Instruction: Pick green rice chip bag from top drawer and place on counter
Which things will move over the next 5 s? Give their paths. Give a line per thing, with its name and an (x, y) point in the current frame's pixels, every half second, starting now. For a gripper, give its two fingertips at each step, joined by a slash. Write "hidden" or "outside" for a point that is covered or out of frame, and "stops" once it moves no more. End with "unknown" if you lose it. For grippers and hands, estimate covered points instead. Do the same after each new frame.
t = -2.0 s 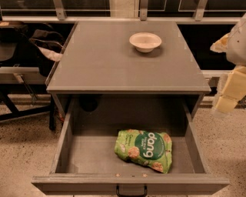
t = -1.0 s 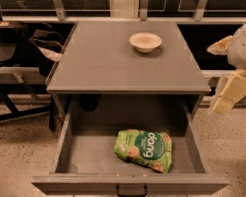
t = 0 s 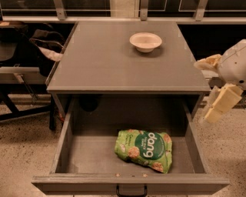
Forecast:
robot gripper: (194, 65)/(203, 124) (190, 72)/(199, 130) (186, 78)/(195, 135) (179, 89)/(187, 144) (173, 99)/(179, 151) (167, 105)/(171, 154) (166, 107)/(169, 155) (162, 109)/(166, 157) (158, 112)/(162, 159) (153, 116)/(154, 161) (149, 119)/(148, 163)

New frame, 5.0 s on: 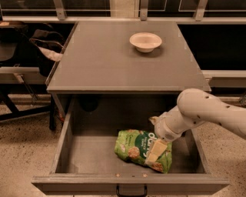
green rice chip bag: (145, 149) (144, 149) (144, 150) (144, 149) (143, 149) (143, 148) (143, 146) (144, 138) (145, 129) (146, 121) (147, 109)
robot gripper: (149, 119)/(148, 163) (148, 123)/(146, 163) (147, 128)/(145, 162) (146, 132)/(144, 161) (146, 134)/(144, 159) (146, 135)/(144, 156) (148, 134)/(145, 154) (151, 127)/(148, 146) (152, 117)/(150, 138) (154, 108)/(152, 130) (155, 95)/(153, 118)

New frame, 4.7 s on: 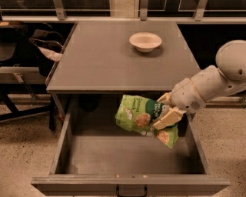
green rice chip bag: (147, 118) (147, 104) (146, 91) (145, 78) (143, 68) (144, 63) (145, 60) (147, 56) (143, 52) (139, 49) (137, 52)
robot gripper: (155, 105)/(153, 127) (155, 90)/(153, 114) (156, 76)/(153, 102) (157, 63)/(152, 90) (156, 53)/(150, 80) (156, 49)/(150, 75) (157, 46)/(150, 70) (158, 43)/(150, 65) (153, 39)/(146, 61) (148, 36)/(141, 58) (145, 40)/(138, 60)

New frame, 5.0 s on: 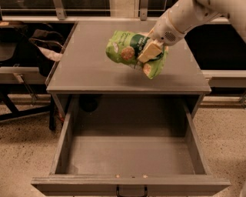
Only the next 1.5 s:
green rice chip bag: (137, 52) (137, 57) stops
robot gripper: (145, 40)/(138, 60) (145, 45)/(138, 64) stops

